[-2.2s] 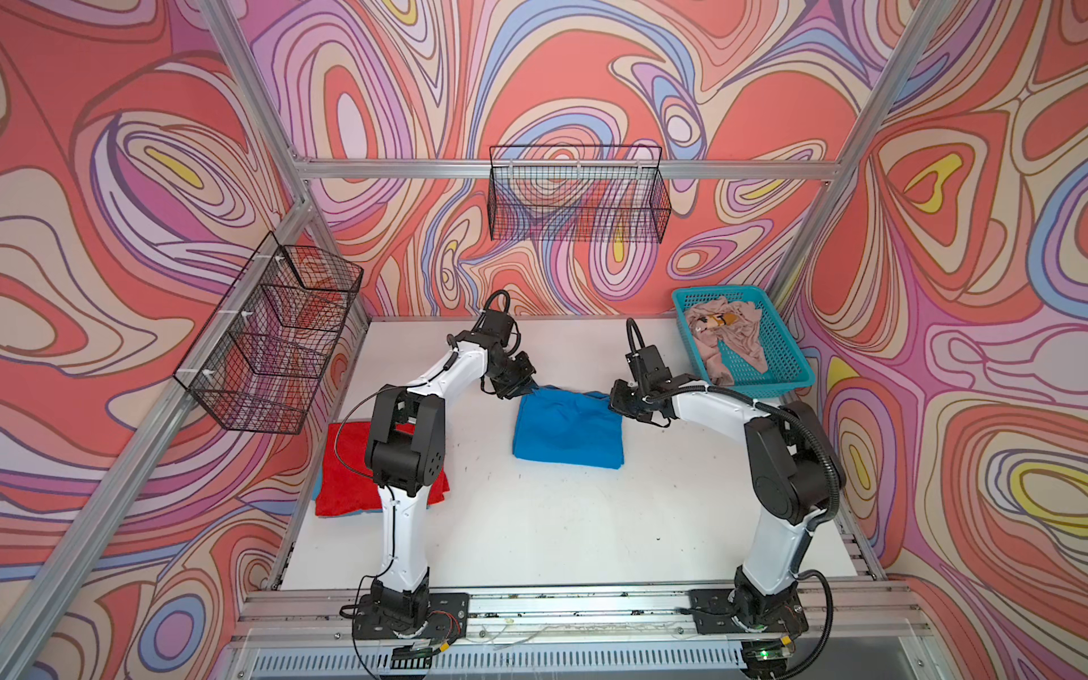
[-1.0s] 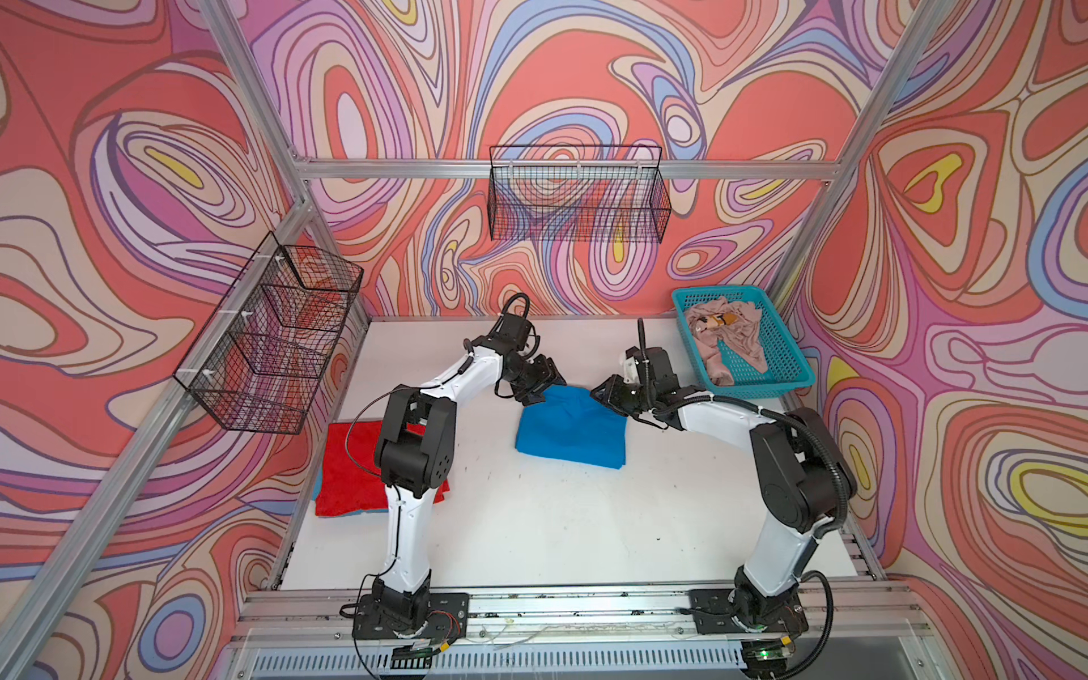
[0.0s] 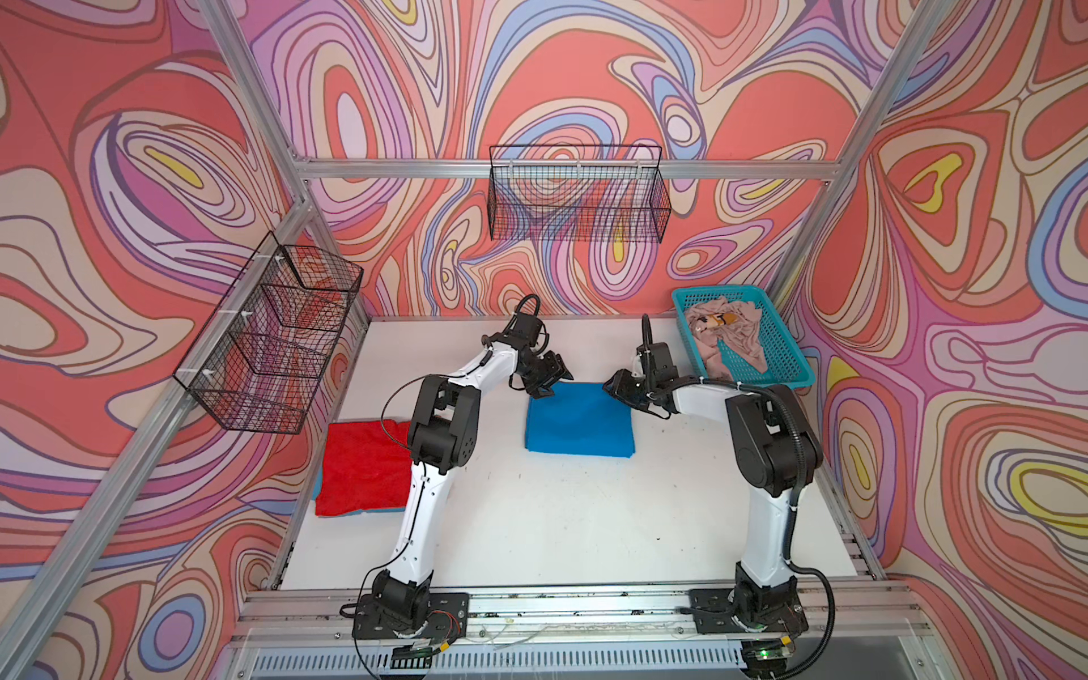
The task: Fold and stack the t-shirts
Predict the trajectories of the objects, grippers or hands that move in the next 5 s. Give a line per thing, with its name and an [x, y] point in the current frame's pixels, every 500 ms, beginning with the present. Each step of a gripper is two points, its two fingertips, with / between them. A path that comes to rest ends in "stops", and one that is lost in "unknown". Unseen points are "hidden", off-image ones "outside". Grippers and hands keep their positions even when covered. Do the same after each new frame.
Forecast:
folded blue t-shirt: [580, 420] [583, 437] [583, 452] [583, 452] [583, 452] [583, 452] [582, 453] [582, 454] [580, 458] [576, 462] [533, 447]
robot's left gripper: [556, 393]/[574, 379] [548, 415]/[566, 399] [541, 411]/[565, 391] [500, 459]/[533, 435] [511, 479]/[545, 457] [523, 477]/[550, 458] [524, 479]/[546, 464] [539, 474]/[560, 461] [543, 473]/[562, 461] [553, 470]/[555, 468] [533, 456]/[536, 454]
robot's right gripper: [604, 387]/[616, 394] [602, 397]/[614, 404] [614, 403]/[629, 410] [626, 433]/[656, 442] [622, 447]/[651, 454] [614, 443]/[639, 451] [606, 443]/[623, 450] [611, 452]/[630, 458] [593, 461]/[604, 468] [595, 474]/[595, 474] [566, 455]/[566, 455]

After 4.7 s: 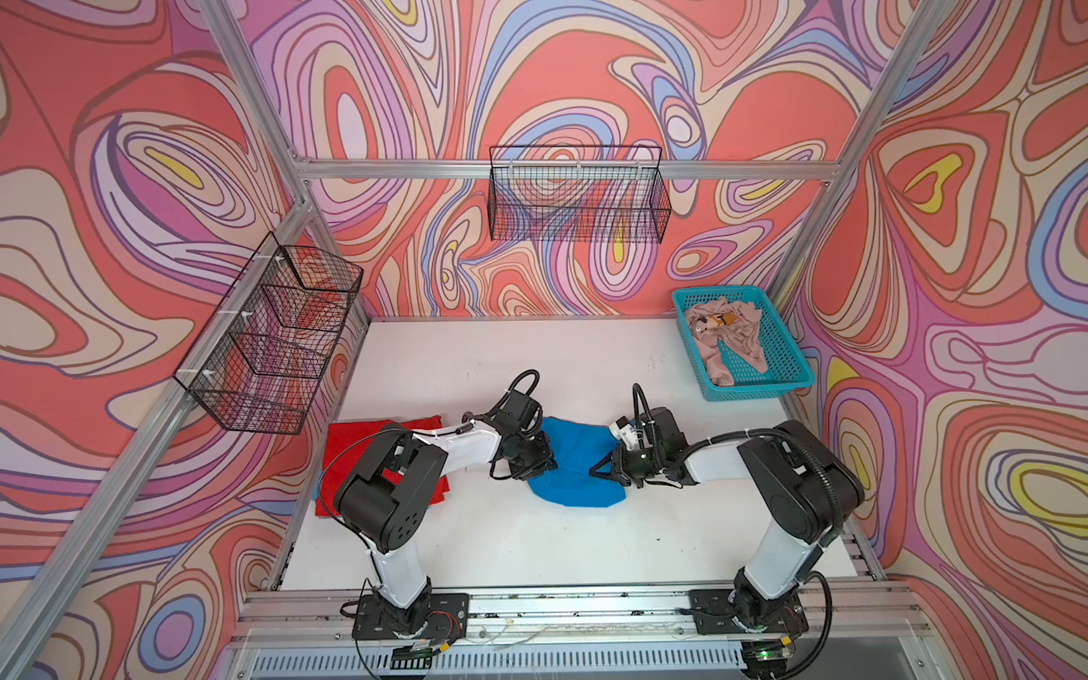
folded blue t-shirt: [575, 462] [505, 436] [441, 420] [407, 446] [396, 457] [394, 458] [392, 461] stops
robot's left gripper: [553, 469]/[555, 467] [502, 428]/[505, 426] [408, 420]/[411, 417] [372, 442]/[376, 440] [361, 454]/[365, 452] [358, 453]/[361, 451] [342, 464]/[373, 442] [332, 473]/[375, 439] stops
robot's right gripper: [590, 474]/[590, 474] [536, 431]/[536, 431] [450, 431]/[451, 431] [416, 452]/[416, 452] [406, 464]/[407, 464] [404, 463]/[405, 463] [407, 465]/[408, 465] [409, 467]/[410, 467] [407, 470]/[412, 471] [413, 463]/[431, 465] [425, 444]/[447, 445]

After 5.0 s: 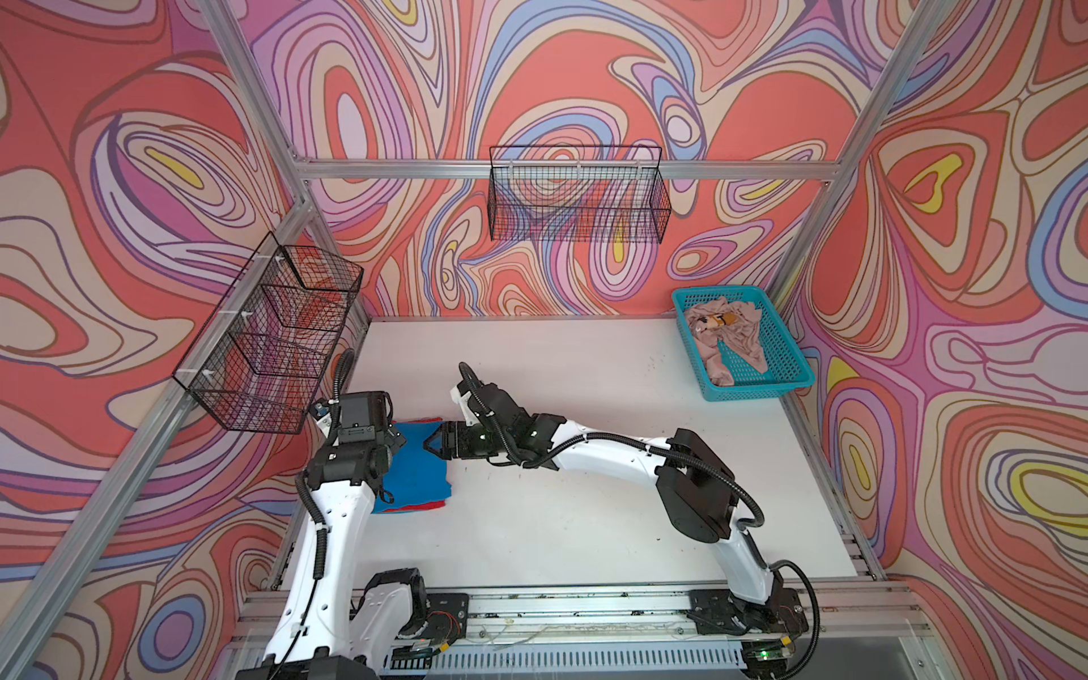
robot's left gripper: [337, 470]/[379, 435] [336, 472]/[378, 437] [338, 471]/[381, 436] [387, 439]/[431, 418] [407, 436]/[449, 428] [404, 415]/[447, 410] stops
robot's right gripper: [425, 444]/[447, 444] [413, 462]/[427, 463] [407, 456]/[429, 452] [572, 356]/[612, 356] [713, 398]/[755, 414] [712, 393]/[751, 410] [710, 393]/[749, 409] [698, 390]/[738, 401] stops

